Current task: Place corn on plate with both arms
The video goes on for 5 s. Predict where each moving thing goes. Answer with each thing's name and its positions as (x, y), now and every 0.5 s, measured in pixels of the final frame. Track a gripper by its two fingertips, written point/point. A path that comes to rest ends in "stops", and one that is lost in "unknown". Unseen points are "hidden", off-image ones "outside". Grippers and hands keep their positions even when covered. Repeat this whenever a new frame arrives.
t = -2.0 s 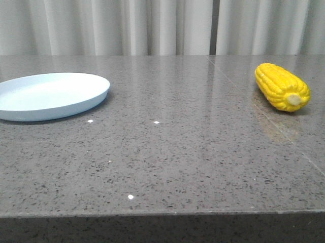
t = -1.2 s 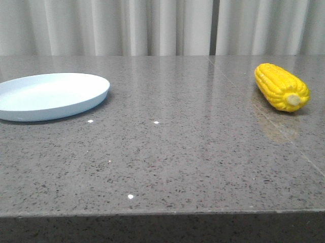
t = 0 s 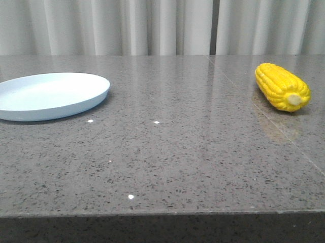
light blue plate: (48, 96) (48, 96) (48, 96) (48, 96) (48, 96) (49, 96) (67, 94) (137, 80) (147, 98) stops
robot's left gripper: outside outside outside outside outside/(6, 65) outside/(12, 92) (10, 84)/(12, 84) (81, 69)/(82, 69) (91, 87)/(97, 85) (36, 36)/(59, 31) outside

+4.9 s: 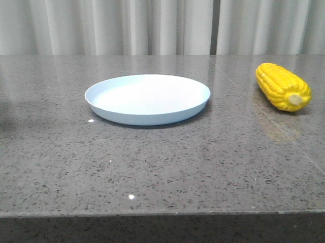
yellow corn cob: (282, 87) (282, 87) (282, 87) (282, 87) (282, 87) (282, 87) (259, 77) (201, 51) (170, 77) (164, 86) (164, 87)
robot's right gripper: outside outside outside outside (278, 34)/(312, 46) (261, 74)/(292, 84) (264, 65)/(287, 73) (193, 20)/(220, 27) (153, 72)/(179, 76) (149, 73)/(182, 78) (185, 8)/(210, 14)

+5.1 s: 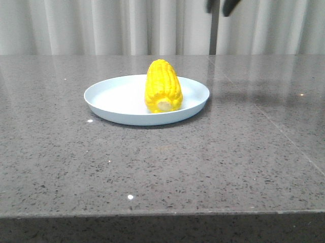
robot's right gripper: (212, 7)/(228, 10) outside outside outside outside outside outside outside outside outside outside

